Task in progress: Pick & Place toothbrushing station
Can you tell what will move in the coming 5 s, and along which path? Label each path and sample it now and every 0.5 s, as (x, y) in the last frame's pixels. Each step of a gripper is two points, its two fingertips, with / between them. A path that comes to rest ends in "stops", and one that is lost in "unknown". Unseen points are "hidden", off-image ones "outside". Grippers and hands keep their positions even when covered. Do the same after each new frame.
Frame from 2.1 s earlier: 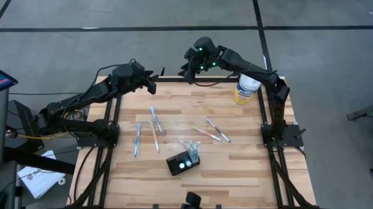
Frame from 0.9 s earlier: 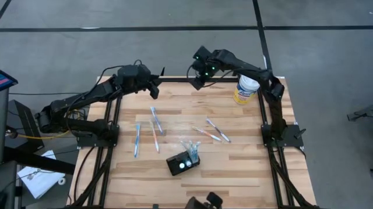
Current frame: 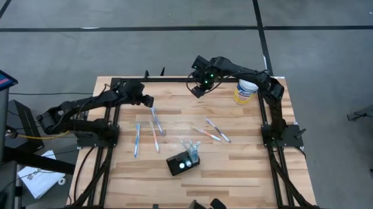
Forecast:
blue and white toothbrush: (157, 120) (157, 120) (157, 120) (157, 120) (157, 120) (157, 120) (157, 120) (157, 120) (157, 120) (159, 119) (164, 116)
robot's left gripper: (148, 98)/(152, 100) (156, 102)/(160, 103) (158, 101)/(162, 102) (159, 102)/(162, 103) (159, 102)/(163, 103) (160, 106)/(164, 106) (164, 112)/(168, 112) (157, 109)/(162, 108) (149, 113)/(155, 112) (153, 113)/(158, 112) (161, 107)/(162, 107)
robot's right gripper: (198, 95)/(202, 91) (194, 89)/(198, 85) (193, 86)/(197, 83) (193, 87)/(197, 83) stops

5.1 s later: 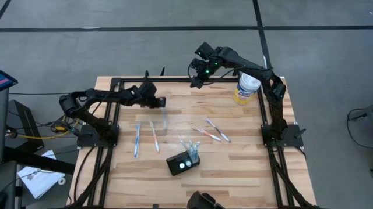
blue and white toothbrush: (164, 116) (170, 97) (177, 82) (185, 78) (187, 78) (186, 76) (186, 75) (193, 73) (194, 71) (200, 95) (201, 117)
robot's left gripper: (164, 105)/(164, 105) (169, 80)/(169, 80) (173, 71)/(173, 71) (184, 69)/(184, 69) (184, 67)/(184, 67) (182, 64)/(182, 64) (183, 65)/(183, 66) (174, 63)/(177, 67) (164, 55)/(166, 57) (165, 57)/(167, 61) (169, 71)/(170, 75)
robot's right gripper: (191, 86)/(193, 83) (189, 78)/(192, 74) (180, 62)/(182, 60) (180, 63)/(182, 60) (180, 62)/(182, 60) (180, 62)/(182, 60) (181, 60)/(181, 60) (188, 57)/(188, 57) (193, 53)/(193, 53) (199, 75)/(199, 75) (214, 110)/(214, 110)

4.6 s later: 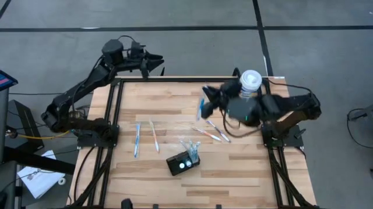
blue and white toothbrush: (202, 103) (200, 122) (199, 141) (203, 153) (208, 146) (200, 148) (196, 154) (198, 151) (197, 150) (195, 149) (193, 149)
robot's left gripper: (164, 59)/(165, 62) (170, 73)/(171, 78) (173, 79)/(173, 83) (173, 81)/(173, 85) (173, 81)/(173, 85) (172, 79)/(173, 84) (172, 80)/(173, 84) (172, 81)/(173, 85) (172, 81)/(173, 85) (174, 83)/(174, 88) (175, 87)/(175, 93)
robot's right gripper: (204, 85)/(205, 85) (212, 114)/(213, 114) (206, 125)/(206, 125) (210, 139)/(210, 139) (213, 128)/(214, 128) (204, 134)/(204, 134) (200, 140)/(200, 140) (200, 137)/(200, 137) (200, 137)/(200, 137) (198, 133)/(198, 133) (195, 135)/(195, 135)

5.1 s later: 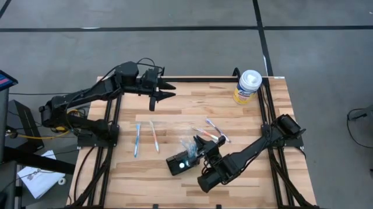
blue and white toothbrush: (192, 149) (195, 153) (196, 152) (195, 151) (194, 149) (195, 151) (196, 154) stops
robot's left gripper: (176, 89)/(176, 94) (180, 96)/(180, 101) (189, 101)/(189, 107) (185, 95)/(185, 101) (185, 96)/(185, 102) (185, 97)/(184, 105) (185, 99)/(184, 106) (185, 100)/(184, 107) (184, 103)/(183, 110) (185, 93)/(185, 99) (181, 75)/(182, 80)
robot's right gripper: (195, 136)/(195, 136) (198, 141)/(198, 141) (199, 141)/(200, 141) (201, 139)/(201, 139) (199, 139)/(199, 139) (190, 149)/(196, 144) (187, 147)/(195, 141) (190, 142)/(198, 135) (202, 110)/(210, 105) (211, 89)/(220, 84) (222, 69)/(233, 66)

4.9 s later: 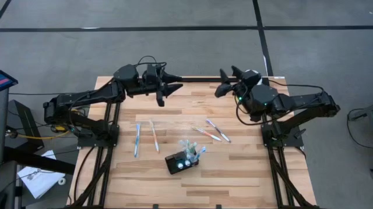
robot's left gripper: (182, 78)/(183, 84) (182, 77)/(183, 81) (182, 78)/(183, 82) (175, 94)/(178, 97) (162, 105)/(167, 106) (159, 119)/(164, 120) (148, 123)/(154, 123) (149, 121)/(156, 121) (147, 123)/(154, 123) stops
robot's right gripper: (220, 70)/(231, 67) (220, 71)/(230, 66) (225, 78)/(234, 72) (222, 78)/(230, 71) (221, 74)/(229, 68) (219, 82)/(226, 75) (218, 85)/(225, 77) stops

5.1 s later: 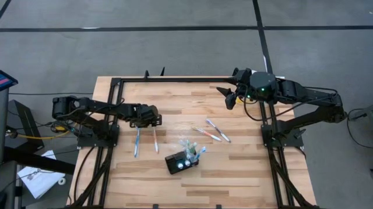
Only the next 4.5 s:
orange and white toothbrush: (155, 136) (159, 133) (166, 120) (167, 113) (168, 129) (169, 143) (176, 147) (181, 149) (176, 151) (171, 151)
robot's left gripper: (150, 124)/(156, 124) (156, 123)/(156, 123) (173, 99)/(173, 99) (168, 100)/(168, 100) (169, 118)/(169, 118) (172, 138)/(172, 138) (180, 138)/(180, 138) (183, 141)/(183, 141) (175, 143)/(175, 143) (172, 142)/(172, 142)
robot's right gripper: (217, 87)/(223, 80) (216, 86)/(222, 78) (217, 83)/(222, 77) (218, 76)/(222, 71) (216, 72)/(220, 67) (201, 76)/(206, 72) (199, 78)/(203, 74) (198, 83)/(202, 78) (197, 86)/(201, 81) (196, 88)/(200, 83)

